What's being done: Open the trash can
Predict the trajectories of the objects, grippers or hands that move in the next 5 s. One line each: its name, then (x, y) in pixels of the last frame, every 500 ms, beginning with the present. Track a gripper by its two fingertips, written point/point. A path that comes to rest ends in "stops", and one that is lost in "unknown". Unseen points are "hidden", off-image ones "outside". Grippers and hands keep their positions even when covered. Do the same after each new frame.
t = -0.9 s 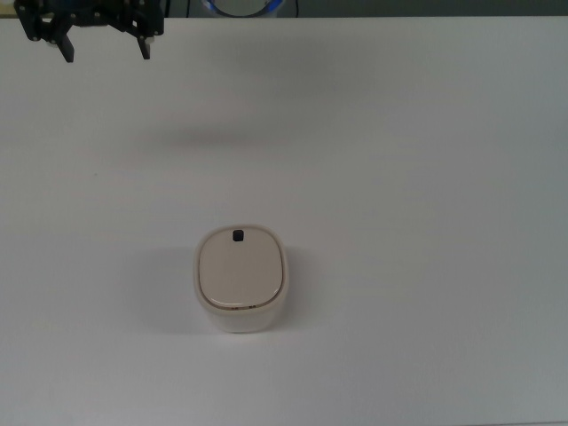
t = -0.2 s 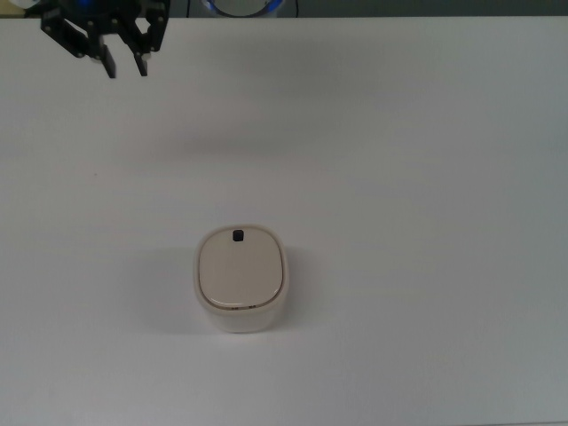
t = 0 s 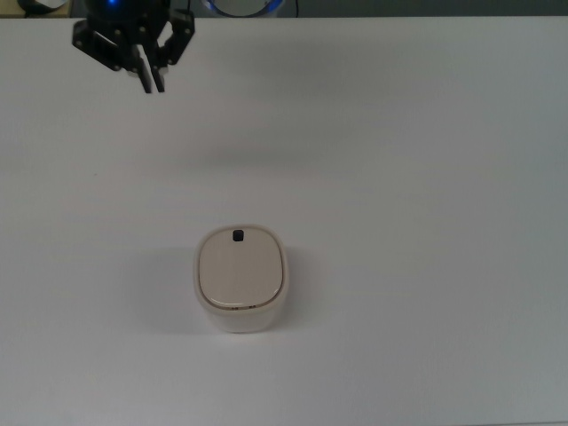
white trash can lid: (240, 268) (240, 268) (240, 268) (240, 268) (240, 268) (240, 268) (240, 280) (241, 286) stops
gripper: (148, 89)/(160, 88) (202, 161)/(202, 161) (223, 225)/(224, 225) (234, 235)/(235, 235) (235, 237)/(236, 237) (233, 237)/(234, 237) (198, 208)/(199, 208) (142, 124)/(162, 123) (82, 73)/(140, 69) (83, 75)/(154, 69) (80, 79)/(150, 73)

